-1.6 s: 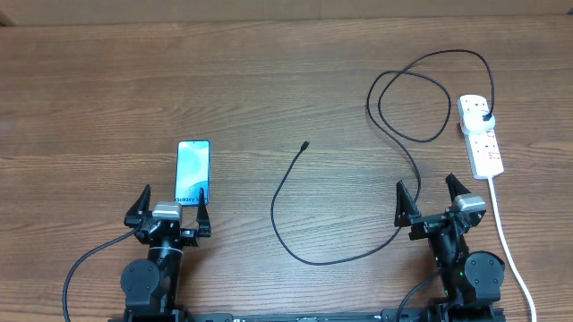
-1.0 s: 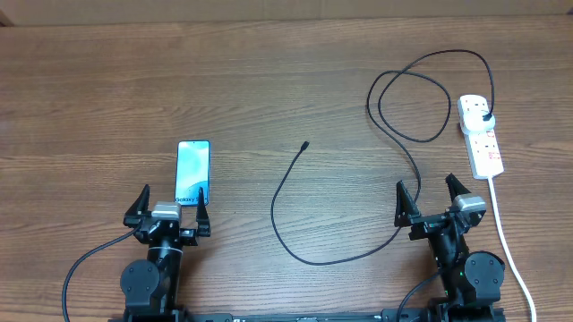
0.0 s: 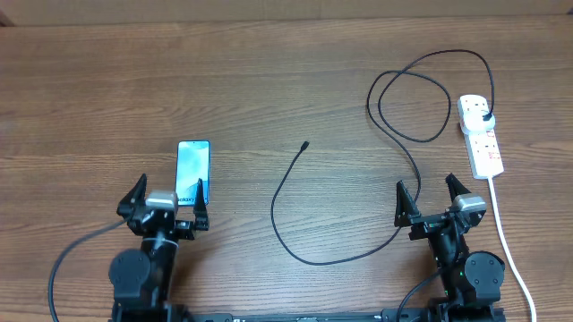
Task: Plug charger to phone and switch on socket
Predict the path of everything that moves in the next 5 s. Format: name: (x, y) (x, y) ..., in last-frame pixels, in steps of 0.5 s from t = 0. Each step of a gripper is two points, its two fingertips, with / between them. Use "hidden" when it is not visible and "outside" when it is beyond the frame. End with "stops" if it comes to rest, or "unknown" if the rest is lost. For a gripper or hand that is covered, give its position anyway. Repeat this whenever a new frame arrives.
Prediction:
robot's left gripper: (148, 175)/(200, 180) (166, 148)/(213, 158) (168, 111)/(215, 120) (176, 124)/(219, 131) (160, 130)/(206, 131) (155, 135)/(201, 133) (154, 137)/(200, 128) (166, 149)/(208, 138) (169, 172)/(209, 162) (176, 173)/(213, 165) (179, 181)/(213, 173)

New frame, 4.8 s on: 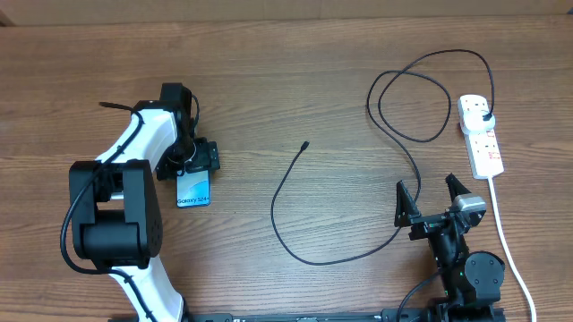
blue-screen Galaxy phone: (192, 174) (198, 175) (215, 173) (225, 171) (225, 171) (225, 171) (226, 170) (238, 163) (258, 155) (266, 157) (268, 154)
robot's left gripper: (177, 179)/(213, 171) (185, 181)/(218, 172) (209, 175)/(247, 165) (207, 172)/(246, 167) (206, 171)/(244, 167) (209, 171)/(241, 166) (210, 177)/(240, 172) (223, 151)/(253, 144) (250, 150)/(277, 138) stops

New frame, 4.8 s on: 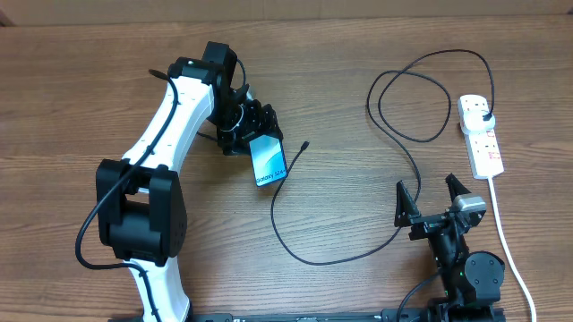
blue-screen Galaxy phone: (267, 157) (270, 151) (273, 146) (271, 137) (267, 127) (272, 121) (274, 118) (273, 119) (273, 120) (272, 121) (269, 125)
robot's left gripper: (253, 151)/(281, 136) (249, 153)/(274, 135) (256, 156)/(275, 130) (259, 146)/(270, 115) (262, 139)/(269, 106) (267, 136)/(272, 102) (270, 133)/(275, 98) (268, 134)/(273, 100) (268, 135)/(273, 101) (266, 136)/(272, 103) (263, 138)/(270, 105)
robot's right gripper: (400, 184)/(446, 176) (400, 184)/(446, 176) (400, 184)/(446, 176) (400, 184)/(446, 176) (400, 184)/(446, 176) (400, 184)/(446, 176) (404, 181)/(443, 179) (404, 181)/(419, 188) (392, 168)/(412, 181) (385, 143)/(417, 158) (380, 149)/(412, 167)

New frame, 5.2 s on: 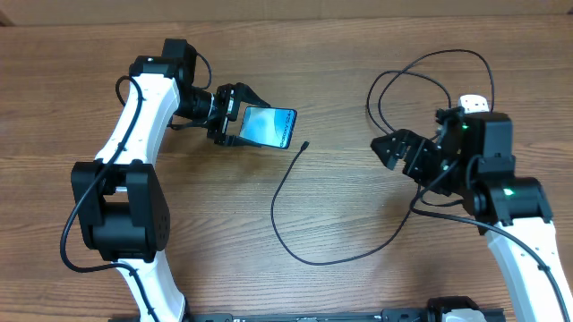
blue-screen Galaxy phone: (267, 127) (272, 133) (276, 137) (280, 141) (286, 145) (286, 145) (287, 136) (306, 106) (318, 83) (314, 82) (309, 88)
robot's left gripper: (261, 141)/(268, 108) (264, 148)/(273, 117) (265, 149)/(274, 117) (272, 153)/(283, 122) (279, 158)/(291, 127) (279, 158)/(291, 127) (278, 159)/(293, 118) (292, 120)/(307, 78) (298, 105)/(310, 69) (301, 94)/(310, 68) (303, 88)/(307, 72)
robot's right gripper: (372, 145)/(404, 161) (334, 144)/(360, 151) (309, 143)/(328, 149) (293, 141)/(305, 148) (295, 143)/(299, 146) (297, 144)/(298, 144) (302, 136)/(302, 136) (331, 114)/(331, 114) (333, 87)/(333, 87) (325, 89)/(325, 89) (318, 93)/(318, 93)

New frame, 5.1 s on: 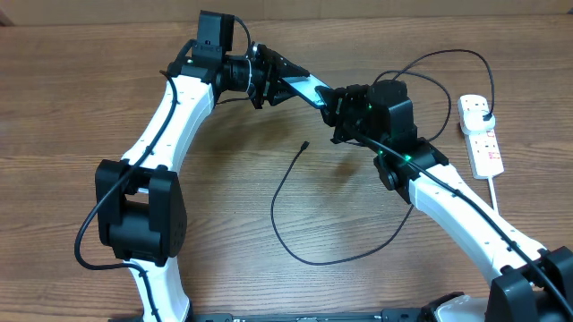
blue-screen Galaxy phone: (308, 89) (305, 88) (303, 87) (300, 90) (244, 88) (235, 83) (211, 80) stops
robot's left gripper: (303, 87)/(307, 73) (303, 84)/(306, 76) (304, 80)/(305, 79) (297, 80)/(298, 80) (248, 75)/(248, 75) (239, 70)/(239, 70) (216, 67)/(216, 67) stops
robot's right gripper: (318, 94)/(318, 94) (312, 94)/(312, 94) (313, 92)/(312, 95) (314, 84)/(316, 114) (339, 130)/(355, 147) (331, 148)/(346, 157) (310, 125)/(323, 132) (296, 149)/(306, 154) (296, 148)/(305, 154) (297, 145)/(306, 151) (295, 145)/(302, 150)

